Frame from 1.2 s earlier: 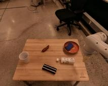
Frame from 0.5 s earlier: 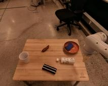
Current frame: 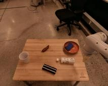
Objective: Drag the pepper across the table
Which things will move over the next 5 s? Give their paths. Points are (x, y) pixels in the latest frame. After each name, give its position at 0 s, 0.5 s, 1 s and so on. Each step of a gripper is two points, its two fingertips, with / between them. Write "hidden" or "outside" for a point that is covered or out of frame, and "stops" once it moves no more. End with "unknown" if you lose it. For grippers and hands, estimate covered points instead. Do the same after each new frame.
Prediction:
robot's right gripper: (82, 61)/(80, 51) (82, 61)/(80, 51) (78, 59)/(75, 50) (67, 57)/(64, 48) (60, 54)/(56, 47) (55, 53)/(51, 46) (52, 51)/(48, 45) (50, 50)/(45, 44) (49, 49)/(45, 44) (49, 49)/(45, 44) (48, 47)/(47, 46)

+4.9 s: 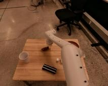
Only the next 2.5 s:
dark red pepper: (45, 49) (46, 49) (47, 47) (48, 45) (48, 44) (49, 44)
robot's right gripper: (48, 48)/(47, 46) (48, 47)/(48, 46) (50, 45)/(49, 44) (51, 43)/(51, 42) (52, 43)/(50, 41) (52, 43)/(50, 41)

